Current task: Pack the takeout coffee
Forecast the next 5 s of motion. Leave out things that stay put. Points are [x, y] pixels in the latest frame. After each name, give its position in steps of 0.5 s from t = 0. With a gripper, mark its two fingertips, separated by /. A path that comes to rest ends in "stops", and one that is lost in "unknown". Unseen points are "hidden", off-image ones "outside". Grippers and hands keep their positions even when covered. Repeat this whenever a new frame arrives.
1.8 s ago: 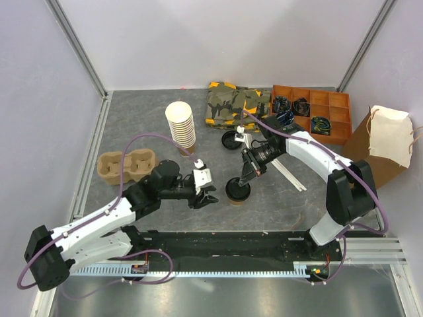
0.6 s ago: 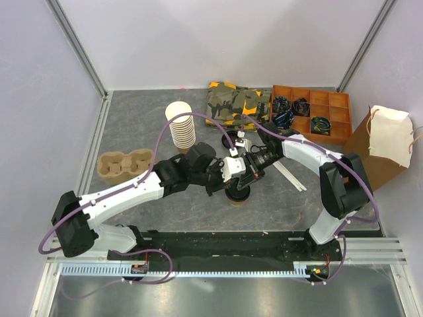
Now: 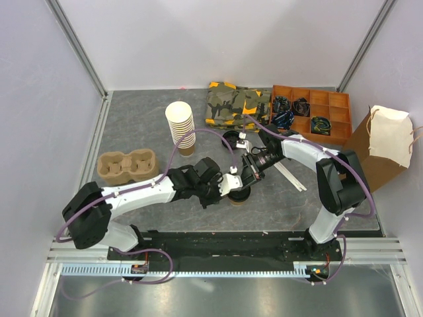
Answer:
robot's left gripper: [218, 202]/[218, 202] [232, 180]/[233, 182] [221, 199]/[222, 201] [234, 177]/[236, 184] [233, 188]/[234, 194] [232, 184]/[234, 192] [237, 182]/[239, 190] [239, 184]/[240, 188] stops
robot's right gripper: [238, 189]/[238, 189] [238, 189]/[238, 189] [239, 189]/[239, 189] [239, 189]/[239, 189] [238, 190]/[238, 190] [239, 189]/[239, 189] [241, 183]/[241, 183] [250, 178]/[250, 178] [253, 177]/[254, 177] [254, 177]/[255, 177] [252, 183]/[253, 183]

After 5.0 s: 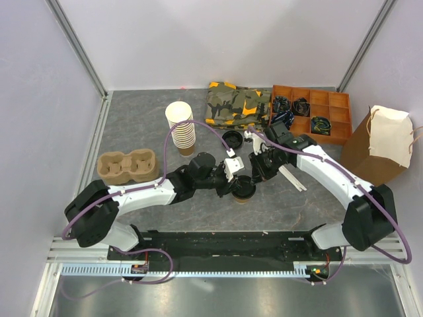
robot's left gripper: [240, 184]/[241, 187] [241, 185]/[241, 186] [241, 185]/[241, 186] [240, 185]/[241, 186] [239, 179]/[240, 184] [235, 175]/[237, 180] [234, 187]/[235, 189] [234, 173]/[236, 175] [233, 176]/[234, 178] [230, 174]/[233, 179] [230, 176]/[233, 185]
robot's right gripper: [252, 183]/[253, 183] [250, 183]/[250, 183] [246, 177]/[247, 177] [249, 198]/[250, 198] [246, 179]/[247, 178] [241, 179]/[241, 179] [240, 181]/[240, 181] [240, 182]/[240, 182] [240, 182]/[240, 182] [240, 181]/[240, 181] [242, 178]/[243, 178]

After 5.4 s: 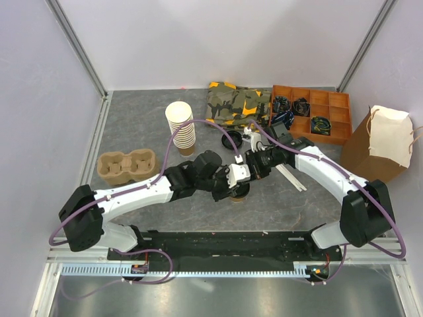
brown coffee cup with black lid: [238, 188] [238, 188] [238, 188] [238, 188] [239, 188] [238, 187] [237, 186] [234, 184] [232, 182] stops
robot's left gripper: [235, 190]/[236, 193] [238, 190]/[238, 192] [238, 191]/[238, 193] [234, 186]/[234, 189] [233, 185]/[234, 187] [233, 185]/[234, 187] [232, 182]/[235, 187] [228, 171]/[231, 176] [228, 176]/[230, 181] [229, 178]/[231, 182] [231, 178]/[233, 181]
robot's right gripper: [242, 182]/[243, 182] [239, 184]/[240, 184] [239, 185]/[240, 185] [238, 183]/[239, 183] [241, 180]/[242, 180] [246, 193]/[246, 193] [246, 186]/[246, 186] [248, 184]/[248, 184] [245, 174]/[246, 173] [243, 178]/[243, 178] [241, 171]/[242, 171]

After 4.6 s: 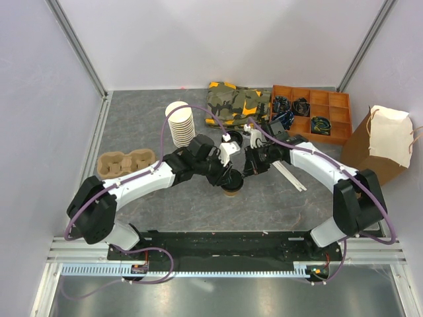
robot's left gripper: [229, 178]/[231, 181] [231, 178]/[233, 181] [231, 178]/[233, 180] [231, 177]/[234, 180] [220, 167]/[224, 171] [212, 181]/[215, 183] [227, 185]/[229, 187] [223, 174]/[225, 177] [223, 169]/[226, 172] [224, 171]/[226, 174] [226, 164]/[228, 167]
robot's right gripper: [243, 177]/[243, 177] [243, 170]/[243, 170] [244, 178]/[245, 178] [246, 178]/[247, 178] [235, 177]/[236, 176] [233, 174]/[234, 174] [236, 166]/[237, 166] stops

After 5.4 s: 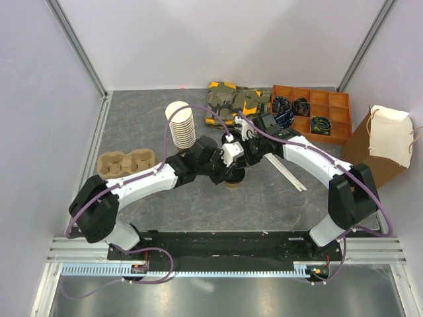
brown coffee cup with black lid: [233, 176] [231, 176] [231, 176] [231, 176] [231, 176] [232, 175] [238, 168] [247, 155] stops
robot's left gripper: [230, 174]/[231, 176] [225, 169]/[230, 178] [214, 151]/[223, 166] [202, 184]/[208, 196] [211, 183]/[220, 195] [217, 179]/[228, 189] [227, 171]/[237, 179] [237, 160]/[246, 167] [229, 164]/[242, 179] [198, 155]/[213, 171] [137, 145]/[159, 147]
robot's right gripper: [236, 167]/[236, 167] [235, 167]/[235, 167] [236, 143]/[244, 138] [249, 182]/[258, 178] [246, 186]/[253, 184] [251, 176]/[259, 176] [257, 168]/[265, 169] [263, 158]/[271, 159] [268, 146]/[278, 144] [268, 116]/[284, 119] [261, 62]/[269, 78]

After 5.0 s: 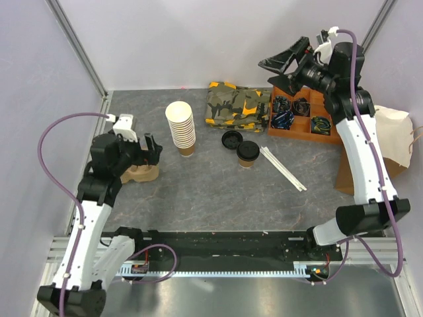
robot's left gripper: [139, 144]/[162, 147] [95, 156]/[112, 147] [91, 165]/[104, 160] [94, 171]/[103, 167] [95, 169]/[103, 167] [97, 168]/[102, 167] [98, 167]/[104, 165] [99, 167]/[102, 166] [106, 156]/[114, 157] [120, 162]/[135, 164] [122, 167]/[133, 167]
robot's right gripper: [261, 64]/[270, 79] [255, 96]/[267, 106] [242, 125]/[256, 124] [238, 135]/[254, 130] [239, 137]/[254, 132] [238, 139]/[253, 135] [237, 140]/[252, 136] [237, 140]/[252, 136] stops

